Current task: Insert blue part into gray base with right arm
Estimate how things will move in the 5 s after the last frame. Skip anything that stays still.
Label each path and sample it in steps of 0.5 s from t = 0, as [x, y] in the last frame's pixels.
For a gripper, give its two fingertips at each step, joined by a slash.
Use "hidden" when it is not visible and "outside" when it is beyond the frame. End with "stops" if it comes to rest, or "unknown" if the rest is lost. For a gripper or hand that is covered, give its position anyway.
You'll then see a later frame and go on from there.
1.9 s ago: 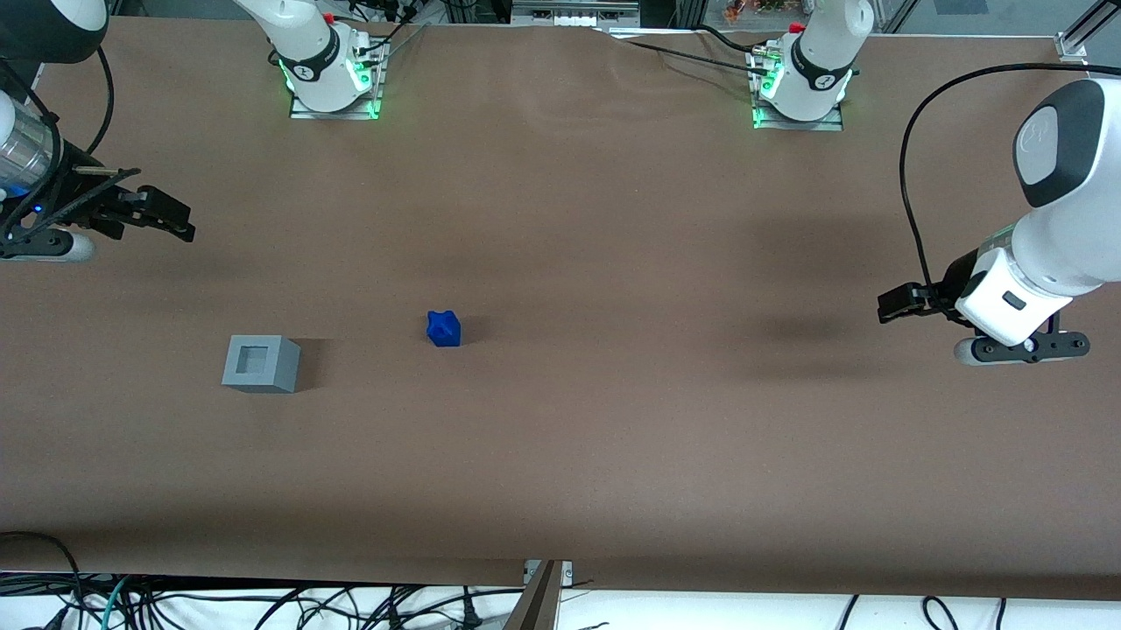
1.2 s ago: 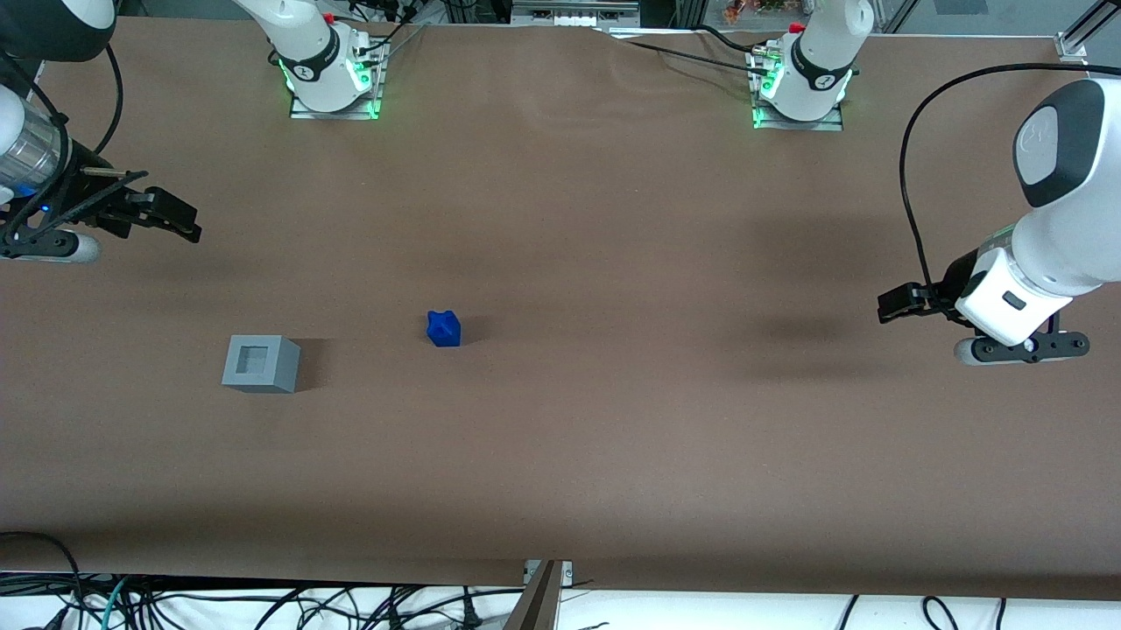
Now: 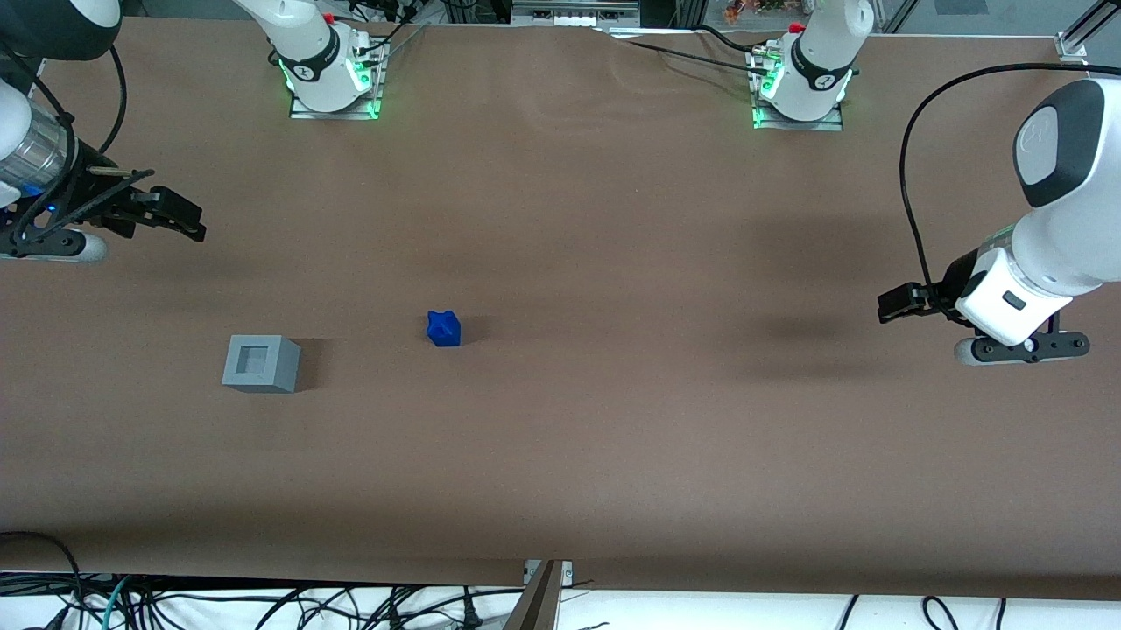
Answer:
blue part: [443, 329] [443, 329] [443, 329] [443, 329] [443, 329] [443, 329] [443, 329] [443, 329] [412, 336] [328, 348] [254, 352]
gripper: [135, 233]/[199, 236] [141, 228]/[205, 230] [197, 228]/[260, 226] [338, 292]/[394, 288] [406, 333]/[454, 334] [419, 327]/[466, 330] [417, 329]/[463, 331] [432, 331]/[457, 331] [416, 335]/[442, 336] [305, 350]/[334, 350] [222, 354]/[252, 354]

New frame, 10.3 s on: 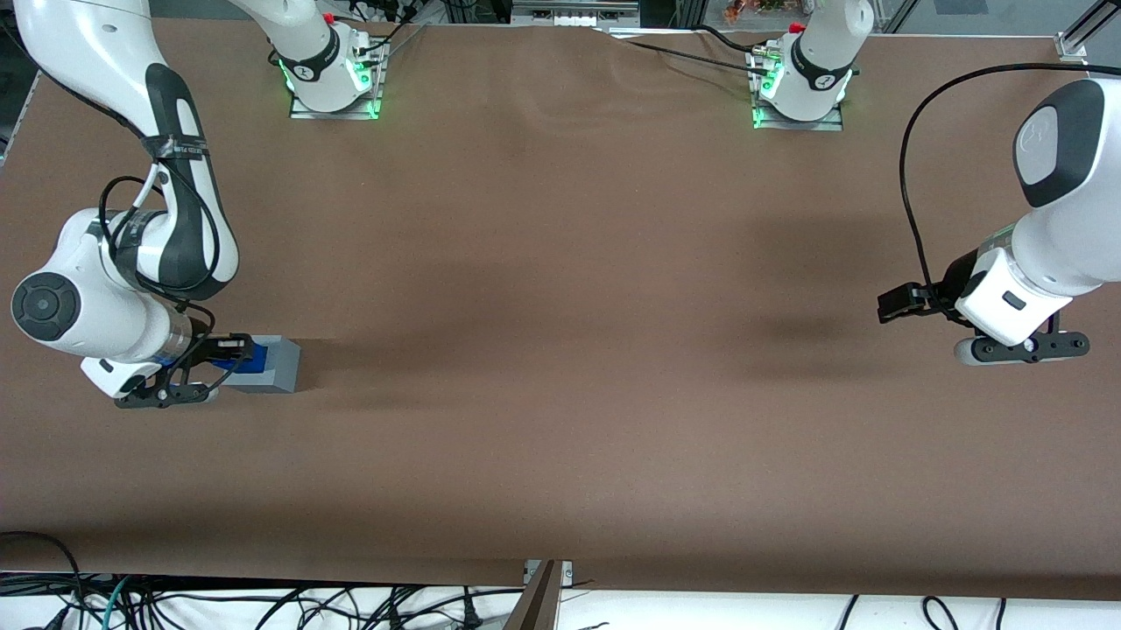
gripper: [221, 359]/[249, 357] [221, 360]/[249, 358] [221, 360]/[249, 358] [222, 360]/[249, 358] [222, 359]/[250, 358] [228, 359]/[255, 358] [222, 359]/[259, 358] [193, 348]/[247, 346] [122, 268]/[185, 262] [98, 239]/[161, 233] [98, 228]/[166, 224]

